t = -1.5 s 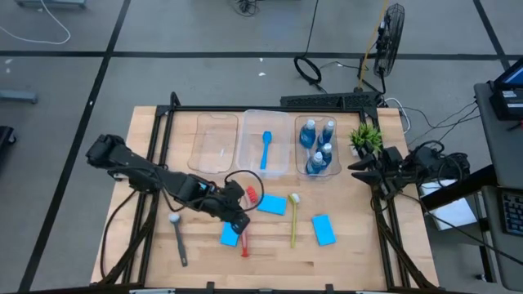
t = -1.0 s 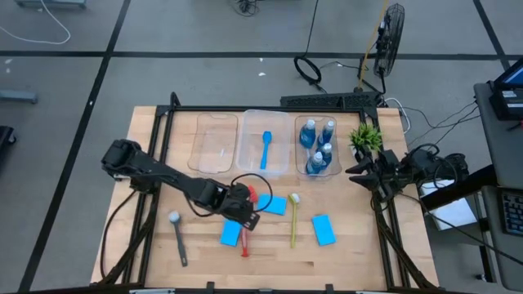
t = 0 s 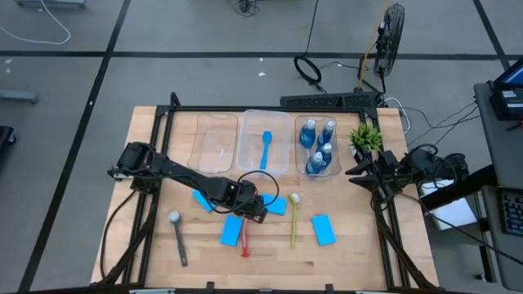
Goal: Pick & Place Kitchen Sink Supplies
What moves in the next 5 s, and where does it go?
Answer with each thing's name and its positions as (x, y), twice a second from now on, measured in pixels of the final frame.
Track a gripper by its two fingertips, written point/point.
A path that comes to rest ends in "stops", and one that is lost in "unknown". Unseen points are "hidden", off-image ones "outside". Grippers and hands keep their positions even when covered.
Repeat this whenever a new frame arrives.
red dish brush: (248, 220) (248, 220) (248, 220) (248, 220) (248, 220) (248, 220) (248, 220) (250, 215) (255, 207) (262, 204) (264, 204)
robot's left gripper: (250, 210)/(254, 212) (243, 208)/(255, 213) (244, 214)/(253, 218) (248, 214)/(250, 215) (247, 213)/(251, 214) (247, 212)/(251, 213) (248, 212)/(250, 213) (251, 208)/(253, 208) (258, 200)/(259, 201) (268, 198)/(269, 200) (271, 199)/(270, 201)

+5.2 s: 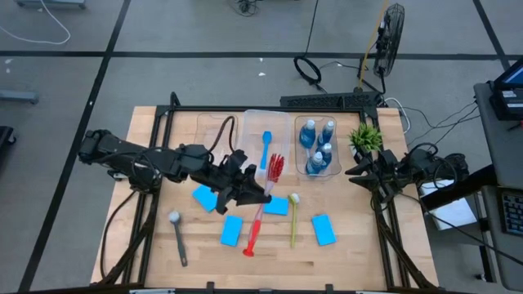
red dish brush: (264, 203) (261, 167) (259, 131) (262, 117) (268, 123) (266, 128) (264, 132) (262, 136) (266, 145) stops
robot's left gripper: (272, 197)/(271, 199) (275, 161)/(276, 162) (261, 123)/(262, 124) (264, 111)/(265, 112) (270, 118)/(272, 119) (268, 122)/(270, 123) (266, 130)/(268, 131) (266, 132)/(268, 134) (269, 145)/(270, 146) (269, 146)/(270, 147) (267, 141)/(272, 147)

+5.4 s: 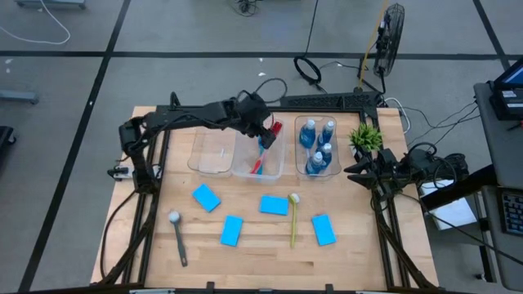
robot's left gripper: (267, 131)/(275, 138) (269, 137)/(274, 144) (263, 174)/(268, 181) (221, 191)/(228, 196) (200, 202)/(207, 205) (182, 210)/(189, 212) (168, 218)/(175, 218) (168, 219)/(175, 219) (173, 223)/(180, 223) (171, 230)/(181, 230) (169, 224)/(182, 225)

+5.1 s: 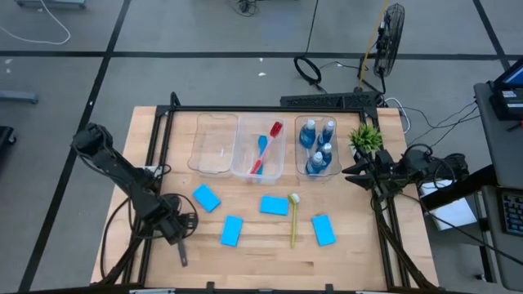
gray dish brush: (178, 237) (178, 237) (176, 238) (183, 232) (190, 227) (198, 222) (204, 217) (210, 212) (225, 185) (238, 159) (257, 140)
robot's left gripper: (171, 226)/(183, 226) (173, 229)/(183, 229) (176, 227)/(178, 227) (178, 228)/(181, 228) (185, 228)/(187, 229) (204, 214)/(205, 215) (213, 212)/(213, 214) (217, 203)/(217, 205) (230, 174)/(230, 175) (240, 148)/(241, 149) (262, 127)/(264, 128)

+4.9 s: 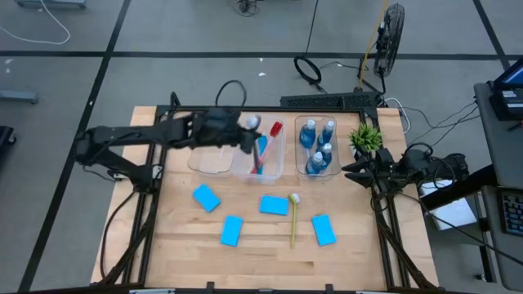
gray dish brush: (255, 142) (264, 131) (254, 136) (257, 144) (258, 148) (260, 151) stops
robot's left gripper: (259, 132)/(260, 133) (268, 122)/(270, 123) (259, 128)/(261, 129) (262, 138)/(264, 139) (260, 139)/(263, 142) (258, 136)/(265, 141) (256, 133)/(263, 138) (257, 168)/(263, 174) (238, 187)/(245, 192) (227, 189)/(236, 195) (223, 186)/(232, 193)
robot's right gripper: (345, 174)/(343, 169) (345, 174)/(343, 169) (345, 175)/(343, 170) (345, 175)/(343, 170) (345, 175)/(343, 170) (345, 175)/(343, 170) (345, 175)/(343, 170) (345, 175)/(343, 170) (345, 175)/(343, 170) (341, 181)/(338, 177) (340, 186)/(336, 181)

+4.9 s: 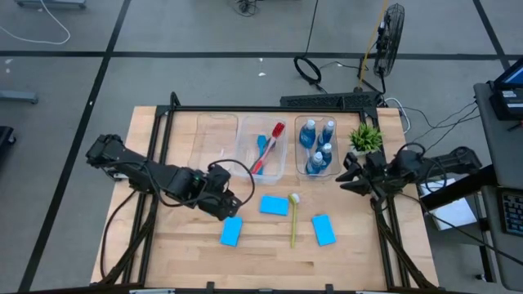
robot's left gripper: (225, 187)/(234, 193) (211, 167)/(218, 174) (203, 169)/(207, 176) (198, 170)/(201, 177) (196, 167)/(198, 174) stops
robot's right gripper: (340, 185)/(337, 180) (338, 190)/(335, 184) (318, 183)/(316, 177) (303, 192)/(303, 187) (299, 206)/(301, 202) (299, 222)/(302, 219) (299, 220)/(302, 218) (293, 216)/(300, 214) stops

